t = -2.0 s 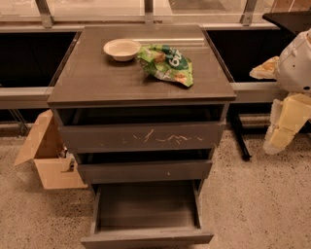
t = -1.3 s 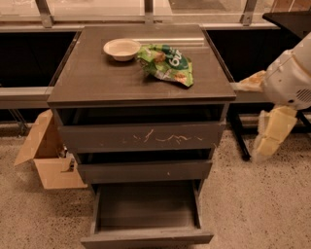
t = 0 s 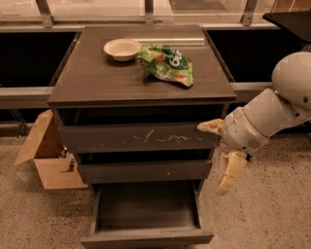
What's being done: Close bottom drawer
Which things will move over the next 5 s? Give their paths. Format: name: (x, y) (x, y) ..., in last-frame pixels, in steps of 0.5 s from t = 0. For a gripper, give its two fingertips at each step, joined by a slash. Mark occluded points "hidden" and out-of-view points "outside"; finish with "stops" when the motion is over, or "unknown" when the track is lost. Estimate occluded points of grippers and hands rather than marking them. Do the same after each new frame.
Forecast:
robot gripper with yellow fingers: (198, 127)/(220, 194) (197, 130)/(220, 196) (197, 145)/(220, 208) (196, 164)/(219, 223) (192, 176)/(215, 232) (189, 182)/(211, 237) (185, 186)/(207, 239) (178, 196)/(199, 244) (171, 206)/(191, 247) (168, 222)/(180, 247) (168, 234)/(172, 246)

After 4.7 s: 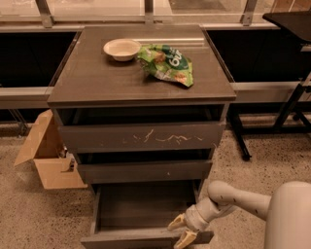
dark gray drawer: (147, 215) (147, 215) (147, 215) (147, 215) (147, 215) (147, 215) (147, 215) (147, 215) (147, 210) (147, 204) (147, 201)
robot gripper with yellow fingers: (168, 229)/(174, 247) (168, 237)/(172, 244) (168, 242)/(170, 244) (167, 243)/(169, 246) (165, 245)/(167, 247) (164, 247)/(166, 247) (162, 247)/(164, 247) (162, 247)/(167, 247) (162, 235)/(174, 247) (164, 224)/(181, 247) (167, 220)/(181, 247)

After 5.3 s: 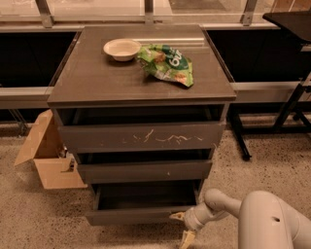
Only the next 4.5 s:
dark gray drawer: (147, 199) (147, 198) (147, 198) (147, 196) (147, 190) (147, 189) (147, 189) stops
robot gripper with yellow fingers: (170, 217)/(180, 247) (171, 218)/(177, 240) (172, 219)/(175, 230) (174, 210)/(182, 239) (178, 202)/(190, 242) (183, 201)/(194, 240) (187, 199)/(197, 238) (189, 197)/(198, 236) (190, 195)/(198, 232) (190, 193)/(198, 230)

